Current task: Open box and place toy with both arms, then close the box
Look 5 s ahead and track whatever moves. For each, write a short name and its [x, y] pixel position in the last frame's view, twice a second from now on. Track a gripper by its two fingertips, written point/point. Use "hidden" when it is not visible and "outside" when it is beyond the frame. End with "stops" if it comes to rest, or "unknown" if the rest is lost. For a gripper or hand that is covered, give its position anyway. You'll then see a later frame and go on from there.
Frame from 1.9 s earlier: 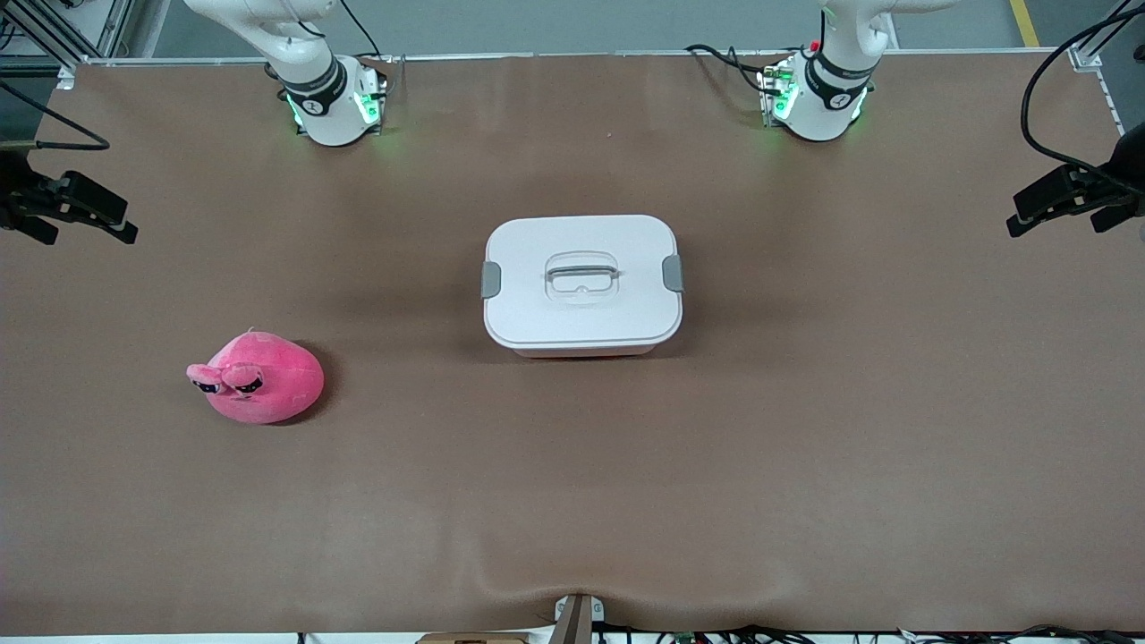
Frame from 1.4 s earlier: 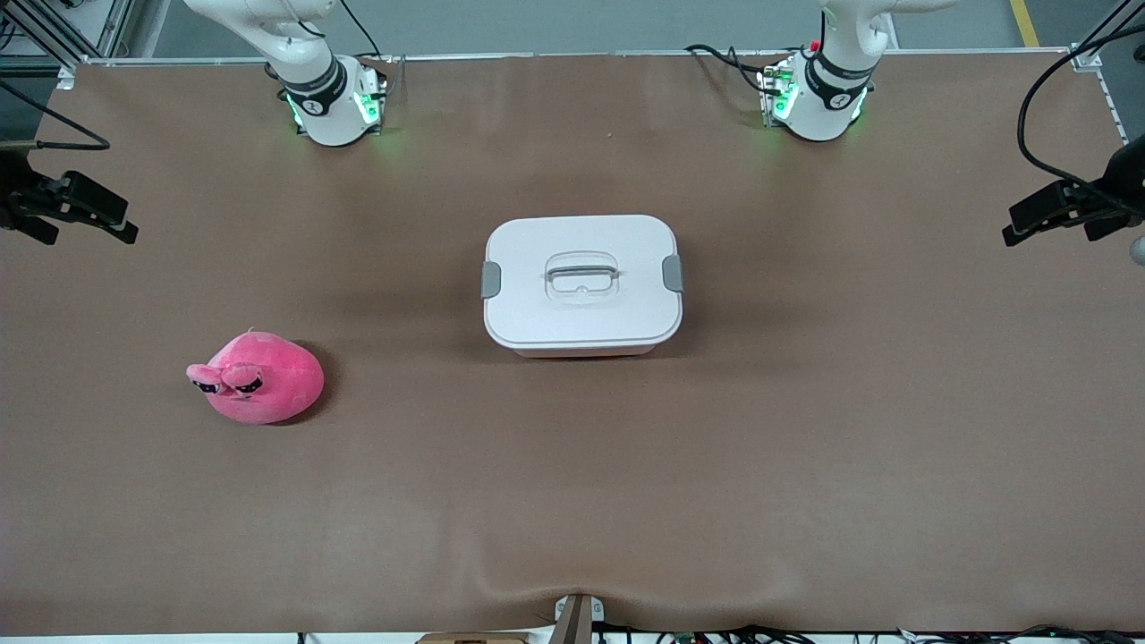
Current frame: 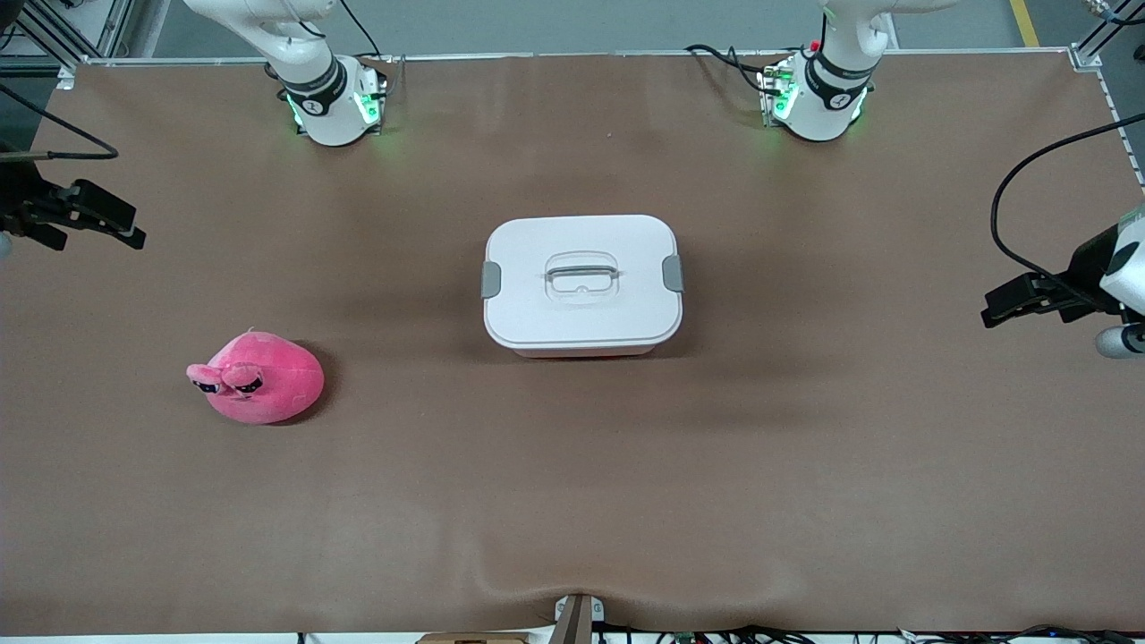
robot's left gripper: [989, 322]/[1060, 317] [947, 341]/[1014, 333] [872, 344]/[936, 330] [797, 336]/[857, 316] [723, 321]/[772, 287] [680, 307]/[720, 264] [657, 302]/[688, 254] [632, 299]/[650, 246] [607, 299]/[611, 246] [584, 298]/[580, 248] [580, 299]/[576, 250]
robot's right gripper: [67, 244]/[141, 242] [81, 258]/[152, 257] [112, 300]/[175, 300] [133, 331]/[194, 331] [153, 341]/[215, 338] [202, 382]/[258, 373] [230, 402]/[283, 386] [230, 401]/[283, 382] [229, 395]/[281, 372] [232, 384]/[282, 356] [233, 384]/[272, 357]

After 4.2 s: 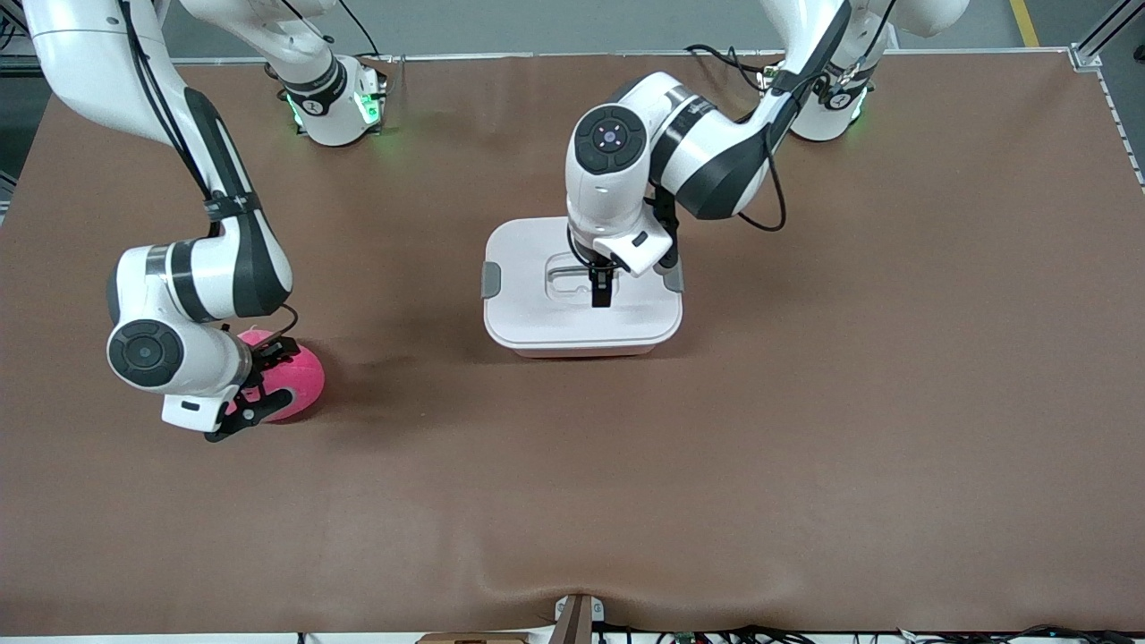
pink plush toy: [259, 377] [259, 377] [261, 376] [267, 382] [306, 393] [338, 402] [349, 411] [351, 419] [380, 411] [433, 372] [459, 319]
white box lid with grey handle: [581, 281] [581, 281] [581, 281] [581, 281] [581, 281] [582, 282] [585, 285] [624, 293] [712, 310] [783, 320] [824, 321]
robot's left gripper: [599, 297]/[598, 245] [577, 298]/[573, 249] [583, 297]/[579, 249] [582, 289]/[580, 253] [581, 277]/[580, 270] [580, 275]/[580, 272] [581, 275]/[581, 272] [616, 284]/[615, 280] [714, 299]/[713, 295] [790, 311]/[790, 307] [852, 316]/[851, 311]
robot's right gripper: [233, 384]/[284, 358] [231, 385]/[280, 355] [239, 380]/[261, 363] [241, 380]/[249, 373] [274, 389]/[281, 382] [303, 389]/[310, 382] [319, 395]/[325, 387] [325, 402]/[329, 394] [357, 391]/[360, 383] [437, 342]/[435, 335] [487, 268]/[482, 262]

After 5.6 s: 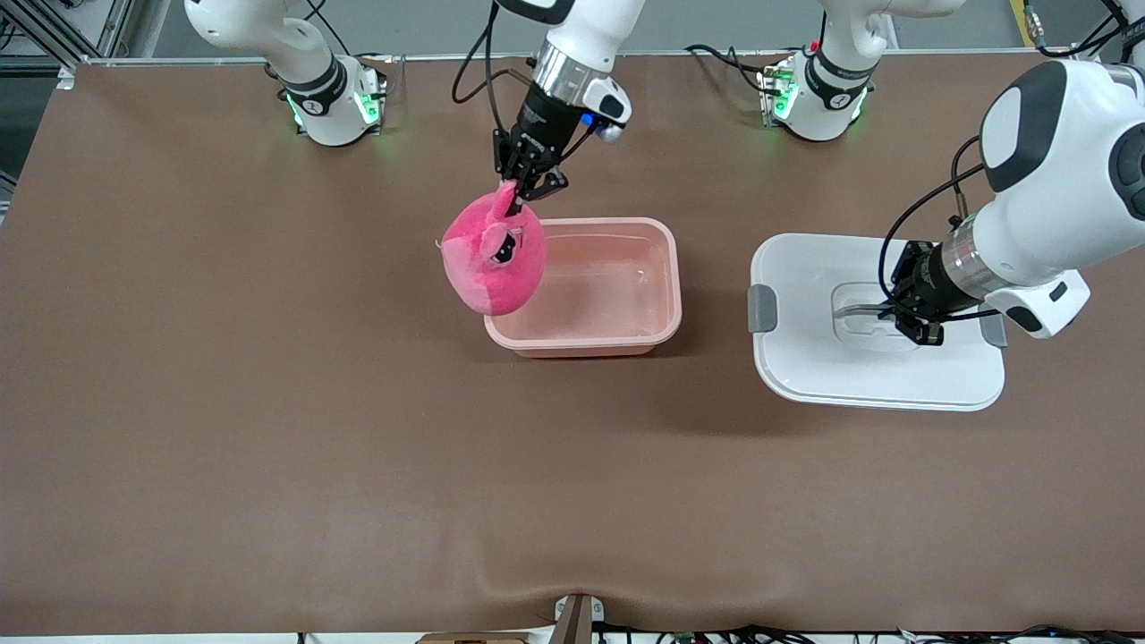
pink plush toy: [492, 252] [498, 258] [519, 266] [595, 287] stops
white box lid with grey handle: [877, 322] [879, 322] [880, 320] [880, 320] [879, 319] [855, 312] [826, 305] [792, 296] [747, 288] [701, 284] [665, 283]
robot's left gripper: [885, 317]/[884, 312] [887, 316]/[887, 312] [888, 316]/[888, 312] [888, 315]/[887, 310] [887, 314]/[886, 309] [886, 314]/[886, 309] [847, 306]/[846, 301] [798, 293]/[797, 288] [748, 283]/[748, 278] [702, 277]/[702, 273] [667, 276]/[666, 272]
robot's right gripper: [507, 215]/[501, 209] [511, 224]/[505, 219] [532, 233]/[514, 216] [557, 220]/[515, 184] [463, 285]/[437, 237] [309, 338]/[317, 278] [155, 346]/[197, 286] [101, 315]/[159, 267] [119, 271]/[188, 244] [111, 223]/[182, 211] [89, 212]/[159, 212]

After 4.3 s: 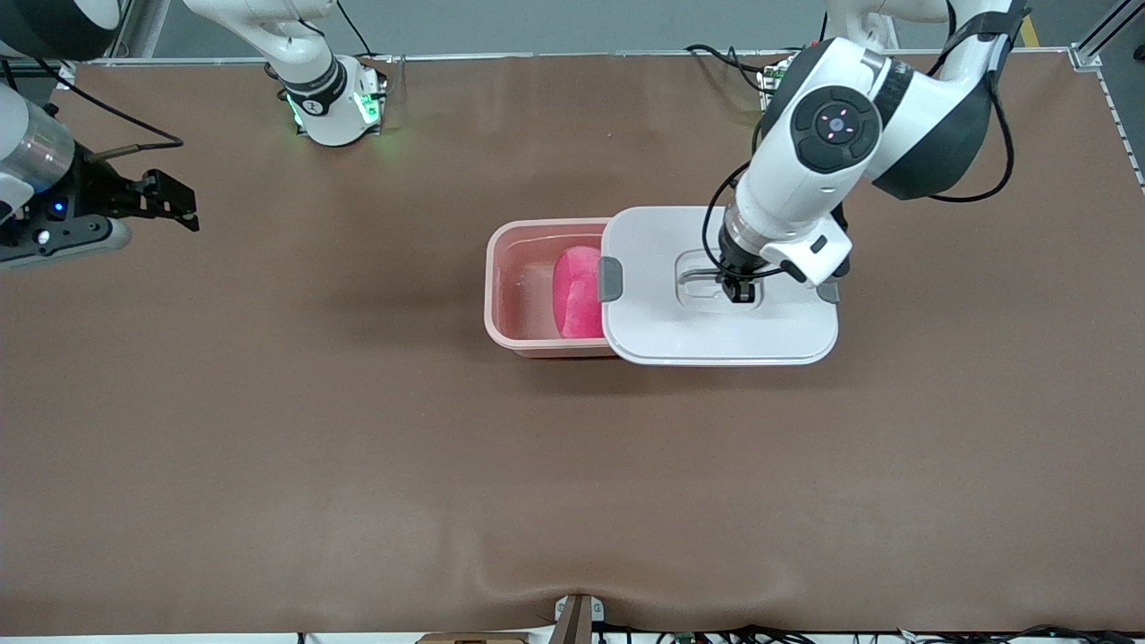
white box lid with grey handle: [719, 284] [676, 283] [650, 283] [625, 283] [601, 282] [592, 282] [586, 284] stops
robot's left gripper: [721, 280]/[721, 276] [677, 277]/[676, 273] [647, 274]/[646, 270] [621, 274]/[621, 270] [600, 276]/[600, 272] [587, 275]/[587, 271] stops
robot's right gripper: [122, 242]/[193, 225] [100, 217]/[171, 209] [82, 210]/[152, 213] [81, 226]/[150, 230] [65, 249]/[135, 254] [70, 248]/[140, 253] [54, 240]/[123, 248] [63, 237]/[130, 245] [56, 238]/[122, 247] stops

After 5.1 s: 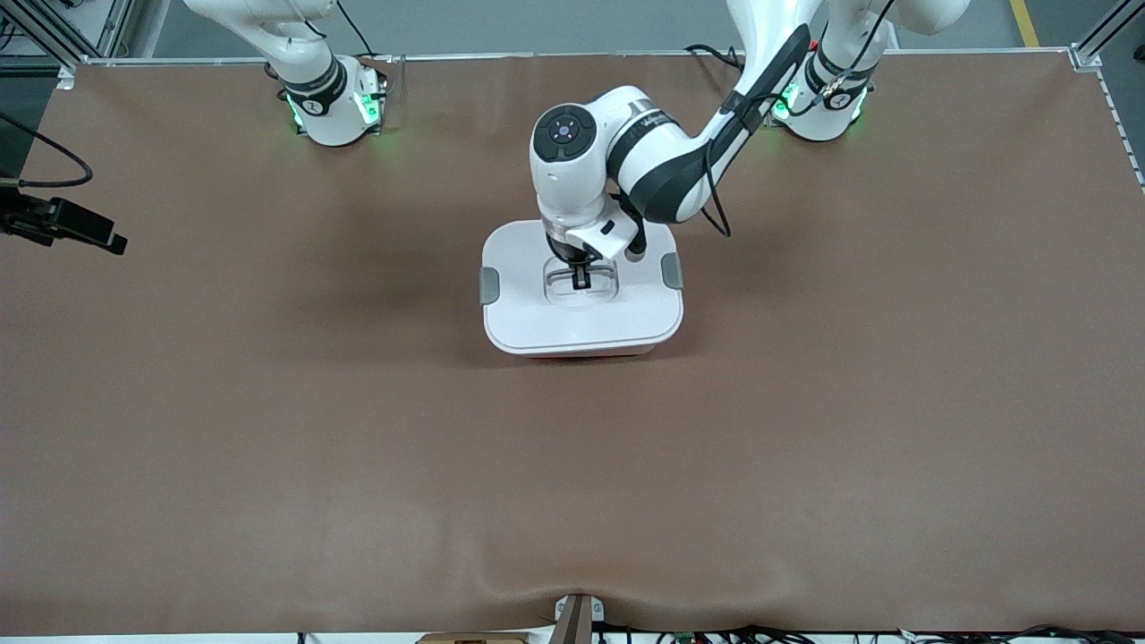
robot's left gripper: [579, 278]/[579, 274] [579, 278]/[579, 274] [579, 278]/[579, 275] [576, 281]/[576, 277] [580, 278]/[580, 274] [585, 279]/[584, 269] [587, 291]/[585, 256] [605, 306]/[599, 256] [649, 319]/[645, 264] [711, 325]/[712, 265] [781, 333]/[794, 273]

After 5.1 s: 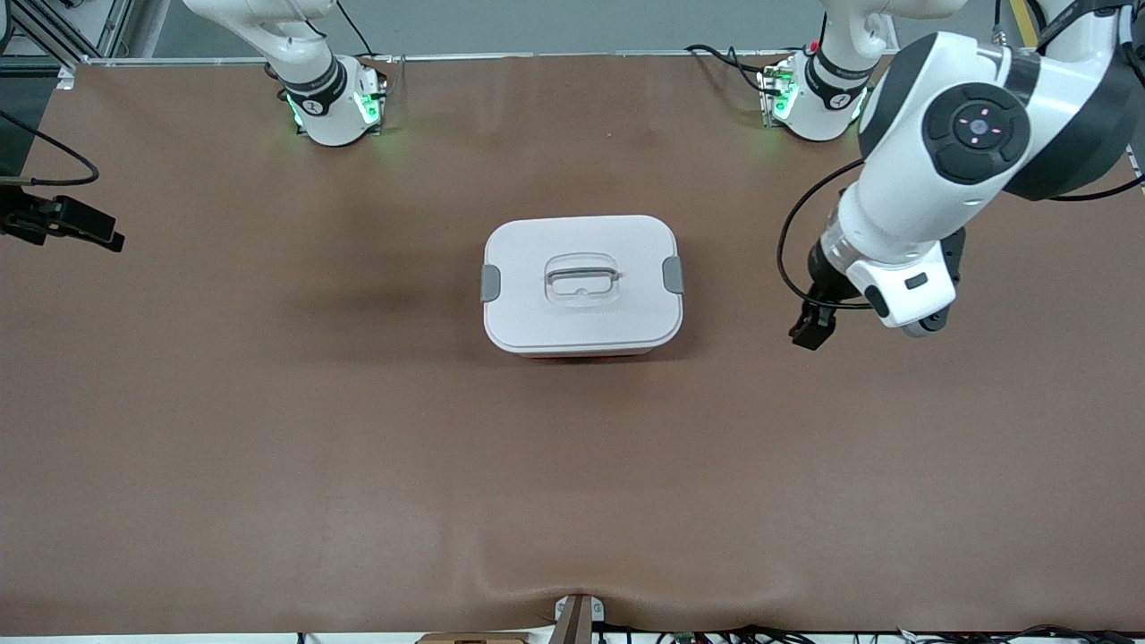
robot's left gripper: [797, 335]/[814, 275] [836, 339]/[864, 283] [865, 345]/[897, 291] [873, 338]/[916, 291] [934, 341]/[985, 302] [941, 311]/[1005, 286] [972, 247]/[1046, 230] [994, 204]/[1070, 193] stops

